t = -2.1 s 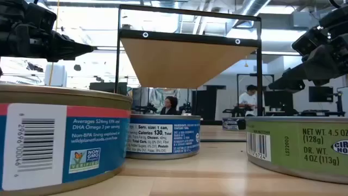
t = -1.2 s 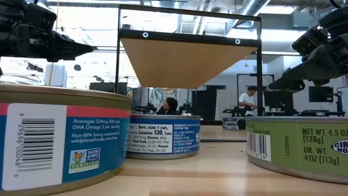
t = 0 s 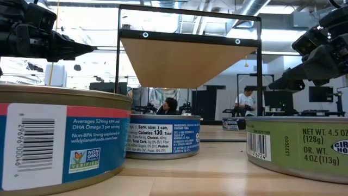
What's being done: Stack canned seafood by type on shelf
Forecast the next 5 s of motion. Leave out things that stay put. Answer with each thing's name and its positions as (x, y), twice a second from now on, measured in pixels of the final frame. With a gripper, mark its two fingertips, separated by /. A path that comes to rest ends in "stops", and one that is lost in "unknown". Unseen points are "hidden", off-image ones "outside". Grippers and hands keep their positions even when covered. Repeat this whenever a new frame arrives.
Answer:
robot's left gripper: (91, 59)/(91, 59) (91, 59)/(91, 59) (91, 59)/(91, 59) (91, 59)/(91, 59) (91, 60)/(91, 59) (93, 61)/(93, 61) (95, 37)/(95, 37) (105, 39)/(105, 39) (84, 41)/(83, 40) (41, 21)/(39, 20) (21, 68)/outside
robot's right gripper: (282, 79)/(268, 89) (282, 79)/(268, 89) (282, 79)/(268, 89) (282, 79)/(268, 89) (277, 70)/(267, 86) (264, 71)/(260, 85) (256, 71)/(258, 82) (250, 36)/(251, 48) (237, 27)/(239, 40) outside/(229, 16) outside/(225, 8)

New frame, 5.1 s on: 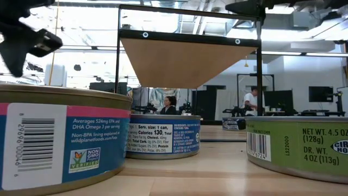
black metal and wood shelf: (189, 73) (189, 73) (189, 73) (189, 73) (189, 73) (201, 75) (204, 75) stops
robot's left gripper: (14, 77)/outside outside (41, 102)/(34, 104) (72, 104)/(69, 104) (92, 95)/(92, 93) (98, 101)/(97, 99) (90, 113)/(90, 111) (83, 115)/(83, 115) (83, 108)/(83, 108) (92, 85)/(94, 85) (99, 89)/(110, 89)

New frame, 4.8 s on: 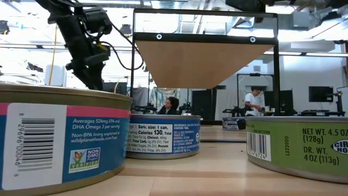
robot's left gripper: (93, 88)/(101, 89) (97, 87)/(110, 91) (88, 87)/(106, 91) (95, 96)/(114, 99) (87, 100)/(105, 106) (99, 89)/(113, 94) (108, 87)/(96, 94) (108, 92)/(91, 97) (106, 101)/(86, 103) (97, 102)/(86, 103) (114, 58)/(109, 56)
robot's right gripper: outside/(226, 3) outside/(225, 3) outside/(225, 2) outside/(225, 3) outside/(224, 4) outside/(224, 4) outside/(224, 5) outside/(216, 15) outside/(219, 9) stops

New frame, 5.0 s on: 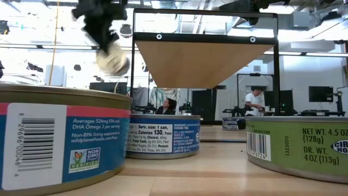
gold seafood can: (113, 60) (168, 31) hidden hidden hidden hidden hidden hidden hidden hidden hidden
robot's left gripper: (114, 58)/(109, 56) (160, 42)/(161, 31) (170, 69)/(173, 57) (172, 66)/(178, 55) (154, 44)/(153, 38) (89, 84)/(86, 77) (70, 101)/(65, 98) (73, 106)/(69, 105) (83, 92)/(80, 91) (76, 102)/(67, 99) (76, 112)/(74, 112)
robot's right gripper: outside/(220, 9) outside/(223, 4) outside/(226, 4) outside/(226, 4) outside/(227, 7) outside/(226, 3) stops

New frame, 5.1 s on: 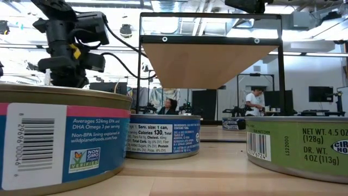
black metal and wood shelf: (210, 77) (210, 77) (210, 77) (210, 77) (210, 77) (212, 77) (215, 77) (218, 77) stops
robot's left gripper: (76, 112)/(76, 112) (79, 111)/(79, 111) (76, 110)/(76, 110) (82, 97)/(82, 97) (84, 91)/(81, 92) (83, 101)/(76, 108) (72, 119)/(70, 120) (66, 119)/(66, 119) (67, 105)/(66, 106) (87, 82)/(85, 84) (83, 94)/(83, 92)

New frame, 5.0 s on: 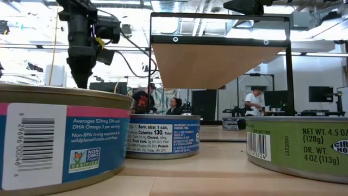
robot's left gripper: (83, 94)/(83, 92) (80, 100)/(79, 99) (91, 88)/(91, 88) (87, 86)/(86, 87) (82, 104)/(80, 103) (77, 112)/(76, 112) (78, 114)/(78, 114) (92, 91)/(92, 91) (95, 83)/(99, 82) (79, 90)/(89, 90) (77, 102)/(84, 107)

